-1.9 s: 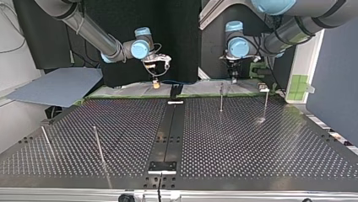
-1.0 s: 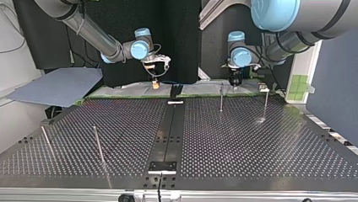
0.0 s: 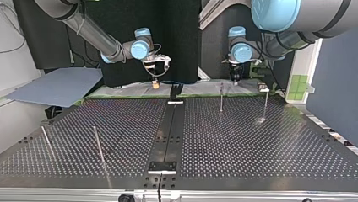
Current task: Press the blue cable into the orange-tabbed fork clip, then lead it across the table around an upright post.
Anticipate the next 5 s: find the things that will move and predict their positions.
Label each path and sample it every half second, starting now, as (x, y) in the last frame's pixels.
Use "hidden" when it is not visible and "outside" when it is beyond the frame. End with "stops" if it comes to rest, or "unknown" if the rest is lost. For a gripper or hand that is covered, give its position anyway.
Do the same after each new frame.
blue cable: (182, 83) (182, 83) (182, 84) (182, 86) (182, 87) (181, 91) (178, 98) (176, 107) (171, 117) (168, 123) (165, 128)
robot's left gripper: (236, 84) (236, 88) (235, 95) (235, 97) (236, 96) (235, 96) (235, 96) (232, 96) (233, 95) (230, 91) (231, 92)
robot's right gripper: (157, 84) (156, 84) (154, 86) (152, 88) (152, 88) (149, 89) (144, 101) (138, 116) (127, 132) (120, 141) (114, 149)

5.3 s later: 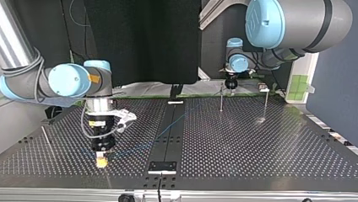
blue cable: (162, 133) (152, 134) (149, 130) (147, 129) (145, 129) (142, 133) (143, 127) (142, 135) (139, 134) (135, 129) (133, 126)
robot's right gripper: (104, 160) (91, 161) (84, 156) (74, 154) (72, 144) (83, 129) (94, 114) (106, 102) (113, 93) (117, 86) (115, 84)

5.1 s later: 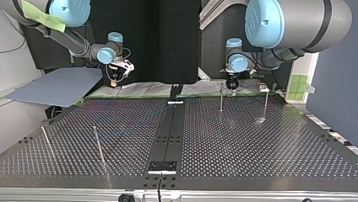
blue cable: (132, 125) (131, 125) (129, 124) (128, 123) (128, 122) (129, 121) (129, 120) (130, 119) stops
robot's left gripper: (232, 93) (232, 93) (232, 93) (232, 93) (231, 92) (231, 85) (231, 85) (229, 83) (229, 83) (227, 80) (224, 79)
robot's right gripper: (116, 82) (116, 78) (116, 75) stops

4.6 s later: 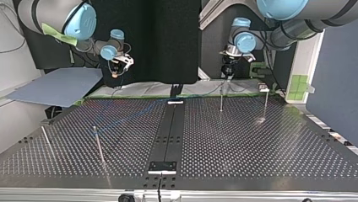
robot's left gripper: (226, 80) (223, 79) (223, 79) (223, 79) (219, 79) (218, 84) (217, 90) (215, 95) (210, 100) (204, 104) (195, 106)

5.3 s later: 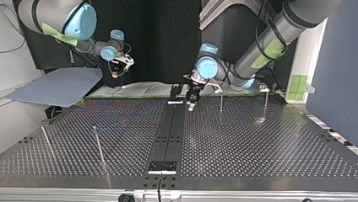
blue cable: (130, 118) (130, 119) (130, 121) (130, 123) (130, 127) (131, 130) (133, 123) (136, 119) (138, 118) (137, 108) (136, 108)
robot's left gripper: (190, 107) (180, 109) (166, 112) (154, 122) (146, 131) (133, 142) (123, 138) (123, 132) (128, 132) (125, 120) (122, 118)

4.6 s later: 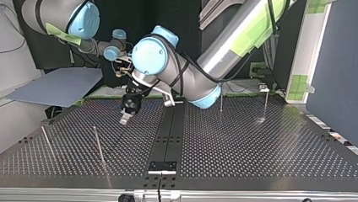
blue cable: (136, 106) (136, 108) (135, 110) (136, 111) (138, 111) (139, 111) (141, 111) (143, 110) (150, 105) (152, 103) (149, 104)
robot's left gripper: (124, 118) (122, 119) (113, 126) (116, 124) (124, 124) (125, 124) (131, 124) (134, 120) (151, 107) (153, 105) (149, 106)
robot's right gripper: (120, 73) (121, 73) (121, 73) (121, 73) (122, 73) (122, 73) (122, 73) (122, 73) (120, 81) (114, 81) (108, 92)

